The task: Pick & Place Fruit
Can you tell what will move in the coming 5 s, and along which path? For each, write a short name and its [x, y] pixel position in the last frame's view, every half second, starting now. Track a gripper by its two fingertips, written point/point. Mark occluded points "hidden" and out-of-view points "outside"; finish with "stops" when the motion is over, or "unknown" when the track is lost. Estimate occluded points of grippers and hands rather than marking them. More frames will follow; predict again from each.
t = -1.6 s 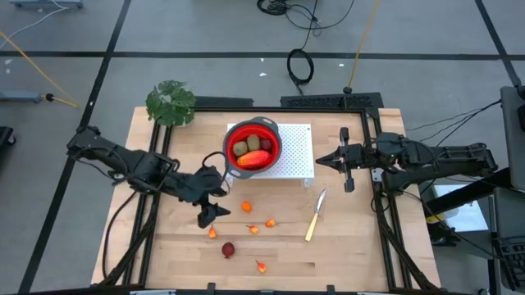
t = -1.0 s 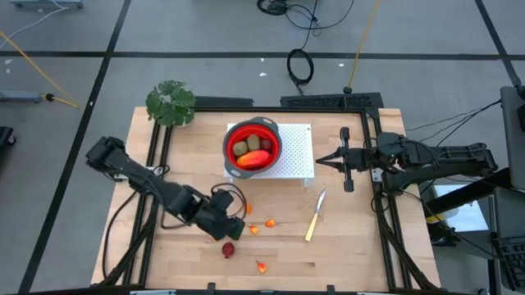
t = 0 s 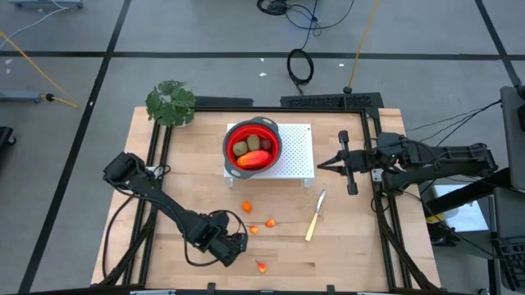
dark red pomegranate: hidden hidden hidden hidden hidden hidden [262, 223] [266, 227] [274, 234] [265, 234] [257, 235]
robot's left gripper: [221, 243]/[239, 245] [222, 243]/[239, 245] [223, 241]/[240, 243] [221, 247]/[239, 248] [220, 251]/[237, 252] [229, 251]/[238, 251] [251, 233]/[258, 234] [280, 220]/[284, 228] [281, 230]/[278, 245] [264, 251]/[257, 269] [258, 255]/[251, 274]
robot's right gripper: [317, 166]/[317, 166] [328, 173]/[328, 173] [339, 174]/[339, 174] stops

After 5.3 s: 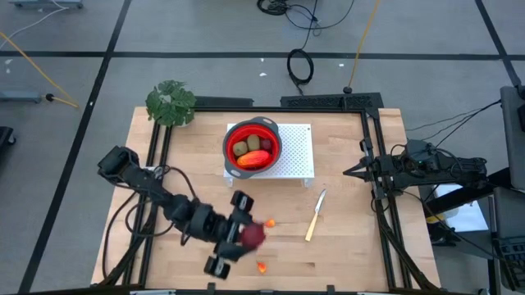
dark red pomegranate: [252, 236] [256, 203] [265, 178] [280, 175] [265, 145] [257, 130] [255, 125] [251, 126] [249, 131] [252, 135] [254, 140]
robot's left gripper: [261, 228]/[255, 246] [266, 179]/[259, 185] [273, 176]/[268, 180] [289, 173]/[291, 177] [270, 145]/[276, 148] [265, 127]/[271, 129] [256, 123]/[262, 127] [252, 125]/[259, 129] [249, 128]/[257, 133] [254, 135]/[261, 140] [255, 138]/[263, 144]

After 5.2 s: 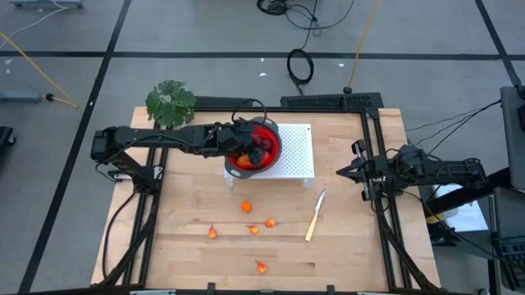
robot's left gripper: [255, 137]/[264, 145] [251, 125]/[262, 135] [250, 164]/[258, 173] [232, 205]/[239, 209] [219, 235]/[223, 236] [207, 239]/[213, 240] [197, 237]/[213, 236] [197, 238]/[216, 236] [200, 235]/[217, 232] [207, 235]/[214, 234] [220, 222]/[224, 221]

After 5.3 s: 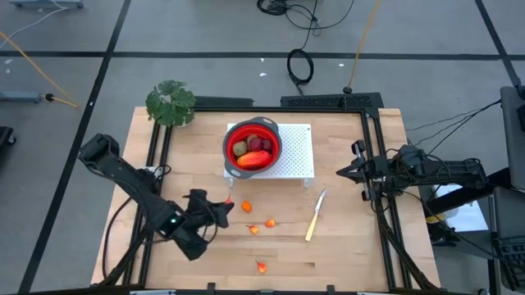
small red-yellow pear: [228, 202] [234, 204] [233, 229] [211, 232] [189, 236] [180, 202] [230, 181] [238, 148] [242, 128] [244, 126] [243, 132]
robot's left gripper: [232, 204]/[235, 204] [239, 203]/[241, 206] [238, 227]/[237, 235] [206, 256]/[205, 266] [191, 233]/[188, 243] [180, 198]/[176, 208] [245, 182]/[246, 188] [241, 144]/[246, 147] [246, 122]/[250, 124] [246, 124]/[249, 126] [246, 135]/[250, 137]

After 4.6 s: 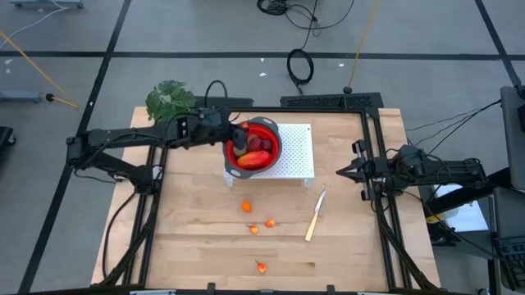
small red-yellow pear: [244, 126] [243, 134] stops
robot's left gripper: [247, 127]/[250, 129] [246, 134]/[249, 136] [245, 133]/[248, 135] [242, 134]/[247, 138] [241, 125]/[248, 131] [246, 175]/[249, 180] [260, 219]/[260, 219] [259, 232]/[259, 232] [256, 216]/[257, 217] [257, 223]/[258, 223] [260, 220]/[260, 220]

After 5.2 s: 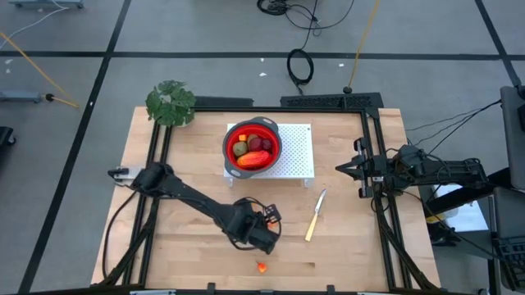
small orange fruit: hidden [246, 206] [246, 206] [246, 206] hidden hidden hidden hidden hidden hidden [269, 224]
robot's left gripper: [261, 221]/[262, 220] [248, 217]/[248, 217] [248, 215]/[249, 215] [242, 215]/[252, 212] [243, 211]/[256, 206] [239, 210]/[251, 205] [238, 209]/[250, 203] [238, 209]/[249, 204] [242, 212]/[247, 210] [251, 219]/[257, 218] [282, 225]/[288, 229]

